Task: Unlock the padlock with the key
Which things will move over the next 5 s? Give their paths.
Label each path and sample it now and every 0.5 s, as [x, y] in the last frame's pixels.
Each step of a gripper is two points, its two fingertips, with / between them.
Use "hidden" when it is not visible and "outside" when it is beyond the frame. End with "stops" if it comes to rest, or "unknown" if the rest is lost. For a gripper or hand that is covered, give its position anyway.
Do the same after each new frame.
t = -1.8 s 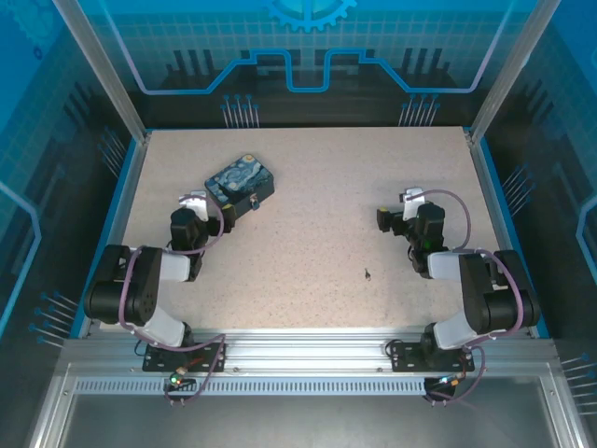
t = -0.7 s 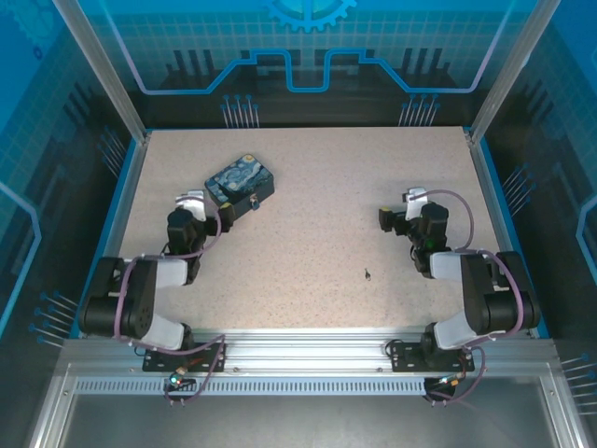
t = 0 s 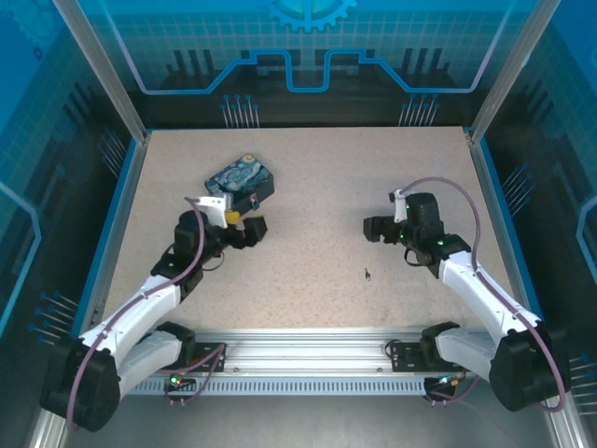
small metal key: [368, 274] hidden hidden hidden hidden hidden hidden [323, 235] [315, 234] [311, 233] [309, 233]
robot's left gripper: [238, 214]/[263, 217] [272, 233]/[294, 237] [271, 232]/[294, 235] [269, 233]/[292, 236] [269, 234]/[292, 237] [267, 234]/[290, 237] [264, 231]/[287, 235] [281, 224]/[296, 227] [303, 222]/[314, 227] [307, 222]/[312, 225] [308, 223]/[310, 224]
robot's right gripper: [369, 222]/[398, 220] [365, 271]/[386, 267] [362, 279]/[379, 275] [365, 279]/[375, 276] [366, 278]/[373, 277] [368, 277]/[371, 277] [364, 270]/[364, 270] [335, 242]/[335, 242] [316, 232]/[316, 232] stops

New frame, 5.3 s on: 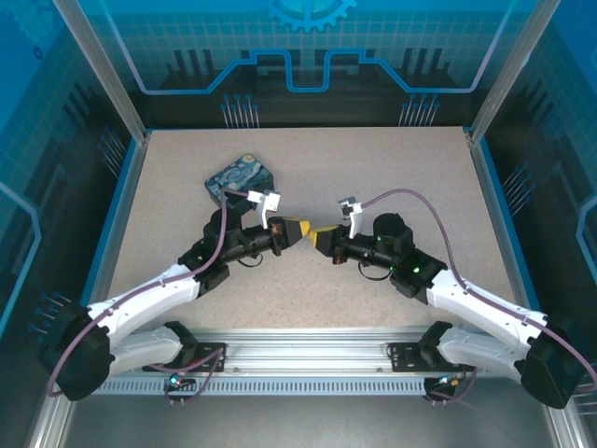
blue Starry Night box: [240, 187] [240, 187] [240, 187] [240, 187] [240, 187] [240, 187] [240, 187] [240, 187] [240, 187] [240, 187] [259, 201]
small metal key: [308, 233] [305, 232] [305, 234] [305, 235] [306, 235] [307, 234] [314, 231] [323, 231] [331, 234] [342, 234] [357, 235]
robot's left gripper: [308, 224]/[308, 224] [305, 224]/[306, 225] [306, 227]/[306, 227] [306, 227]/[307, 228] [307, 228]/[307, 229] [304, 223]/[309, 228] [261, 192]/[282, 194] [257, 183]/[284, 183] [259, 173]/[286, 176] [260, 176]/[286, 180] [269, 199]/[294, 206]
robot's right gripper: [311, 235]/[313, 233] [318, 238]/[323, 231] [305, 240]/[308, 235] [303, 239]/[306, 236] [305, 239]/[306, 237] [306, 238]/[307, 238] [318, 235]/[318, 235] [327, 237]/[328, 237] [331, 240]/[332, 240] [345, 240]/[345, 240] [364, 238]/[364, 238]

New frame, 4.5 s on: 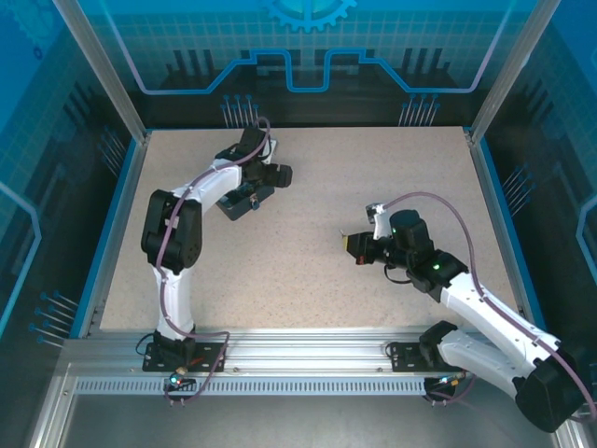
blue Starry Night box: [240, 187] [259, 201] [278, 215] [294, 227] [299, 225] [304, 224] [307, 223] stops
small metal key: [342, 234] [357, 235] [372, 236] [381, 236] [362, 234] [343, 232] [328, 231] [320, 229] [312, 228] stops
small blue padlock: [255, 203] hidden hidden hidden hidden hidden [302, 248] hidden hidden hidden hidden
robot's left gripper: [260, 176]/[286, 180] [269, 199]/[295, 207] [281, 225]/[307, 237] [310, 239]/[334, 253] [328, 230]/[351, 243] [289, 224]/[315, 237] [273, 248]/[296, 252] [280, 249]/[302, 252] [285, 252]/[305, 254] [289, 251]/[306, 253] [292, 246]/[307, 250]
robot's right gripper: [346, 240]/[346, 240] [364, 238]/[364, 238] [377, 241]/[378, 241] [386, 242]/[386, 242] [387, 245]/[387, 245] [364, 245]/[364, 245] [322, 228]/[322, 228] [316, 227]/[316, 227] [314, 232]/[314, 232] stops

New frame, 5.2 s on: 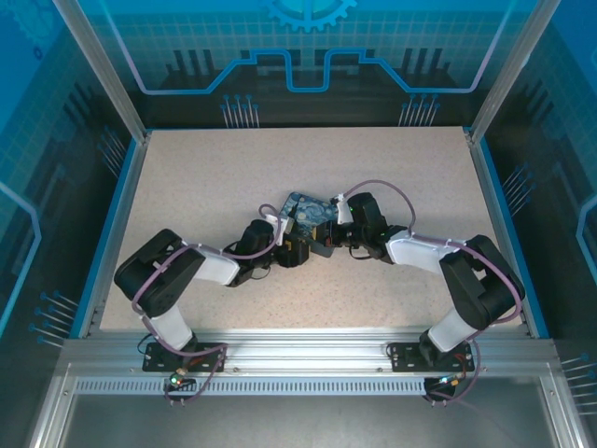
robot's left gripper: [293, 246]/[308, 250] [296, 244]/[309, 247] [301, 246]/[312, 248] [303, 247]/[313, 248] stops
robot's right gripper: [314, 234]/[315, 234] [315, 234]/[315, 234] [315, 234]/[315, 234] [315, 234]/[315, 234] [315, 234]/[315, 234] [315, 234]/[315, 234] [316, 234]/[316, 234] [325, 246]/[325, 246] [322, 267]/[323, 267] [324, 259]/[324, 259] [326, 263]/[326, 263]

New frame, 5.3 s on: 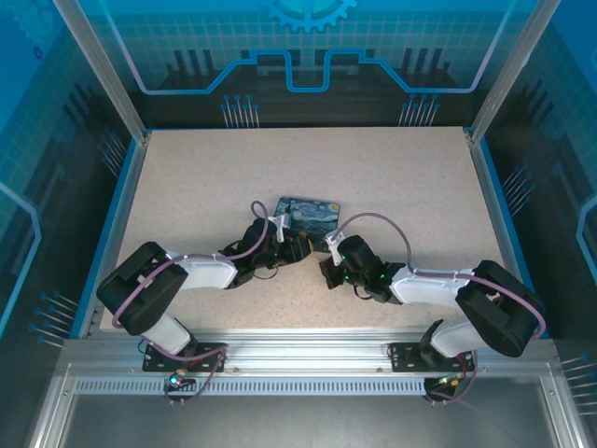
small metal key: [318, 259] [316, 256] [315, 253] [313, 251] [312, 249] [312, 246] [313, 246] [313, 251] [312, 255] [308, 257] [305, 259]
robot's left gripper: [306, 249]/[311, 247] [306, 249]/[311, 247] [306, 249]/[311, 247] [307, 248]/[312, 247] [306, 247]/[311, 245] [308, 244]/[313, 242] [310, 243]/[315, 241] [310, 252]/[319, 248] [293, 250]/[307, 244] [284, 254]/[295, 247] [289, 255]/[297, 248]
robot's right gripper: [322, 263]/[322, 263] [321, 261]/[321, 261] [319, 258]/[319, 258] [318, 256]/[318, 256] [317, 255]/[317, 255] [316, 249]/[317, 249] [317, 248]/[318, 248] [317, 256]/[317, 256] [315, 260]/[316, 259] [311, 261]/[311, 261] [306, 262]/[307, 262]

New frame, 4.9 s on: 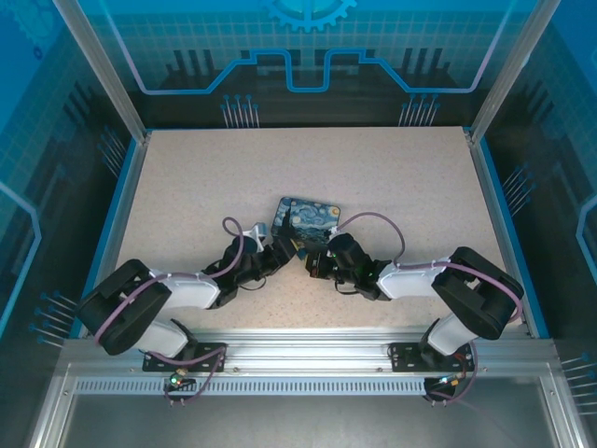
robot's left gripper: [289, 254]/[297, 247] [290, 260]/[298, 252] [298, 260]/[303, 253] [302, 257]/[306, 250] [305, 254]/[307, 251] stops
robot's right gripper: [307, 261]/[307, 261] [306, 261]/[306, 261] [308, 263]/[308, 263] [308, 262]/[308, 262] [306, 262]/[308, 262] [311, 256]/[322, 255] [318, 257]/[331, 240] [320, 275]/[322, 260] [311, 266]/[313, 256] [310, 262]/[311, 256] [309, 257]/[309, 255]

